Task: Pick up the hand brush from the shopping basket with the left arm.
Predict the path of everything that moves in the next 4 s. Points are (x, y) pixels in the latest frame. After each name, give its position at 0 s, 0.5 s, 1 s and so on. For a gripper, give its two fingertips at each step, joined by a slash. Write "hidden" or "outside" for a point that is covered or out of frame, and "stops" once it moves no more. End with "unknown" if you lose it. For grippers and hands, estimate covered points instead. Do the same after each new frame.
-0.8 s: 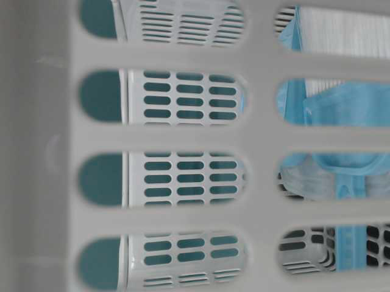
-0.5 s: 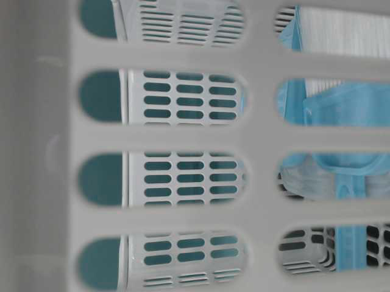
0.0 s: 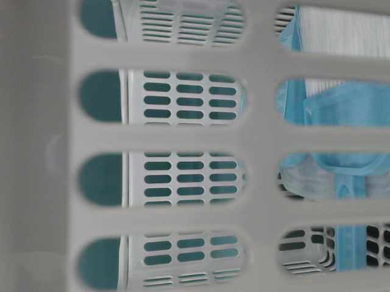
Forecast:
blue hand brush with white bristles: (350, 125) (350, 125) (350, 125) (350, 125) (349, 126) (348, 127) (310, 114) hidden hidden
left gripper: outside (129, 240)/(124, 257) (247, 238)/(245, 256) (366, 235)/(366, 256) (388, 236)/(388, 255) (388, 237)/(388, 254) (357, 234)/(351, 243) outside outside

